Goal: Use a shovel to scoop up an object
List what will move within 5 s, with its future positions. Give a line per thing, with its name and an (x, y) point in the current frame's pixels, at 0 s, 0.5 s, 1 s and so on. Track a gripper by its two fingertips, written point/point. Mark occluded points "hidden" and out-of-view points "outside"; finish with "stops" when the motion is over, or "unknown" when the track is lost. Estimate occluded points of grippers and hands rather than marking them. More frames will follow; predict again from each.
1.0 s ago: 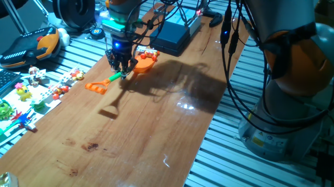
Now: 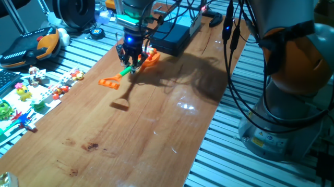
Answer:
orange and green toy shovel: (131, 68) (128, 70) (125, 72) (122, 77) (120, 85) (121, 93) (123, 100) (124, 105) (123, 109) stops
red toy figure with dotted tag: (148, 54) (144, 55) (141, 54) (140, 58) (139, 64) (141, 72) (143, 77) (143, 82) (142, 85) stops
gripper: (128, 72)/(132, 74) (126, 73)/(130, 75) (123, 76)/(127, 77) (119, 80)/(123, 82) (118, 88)/(122, 90) (120, 96)/(123, 98) (122, 104)/(126, 106) (123, 108)/(127, 110) (122, 112)/(126, 114) stops

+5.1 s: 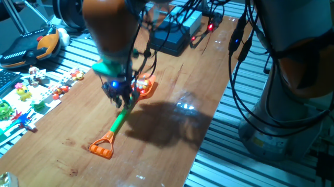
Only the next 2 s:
gripper: (121, 109)/(127, 111) (124, 97)/(124, 97) (127, 80)/(127, 80) (133, 76)/(133, 76) (133, 77)/(133, 77)

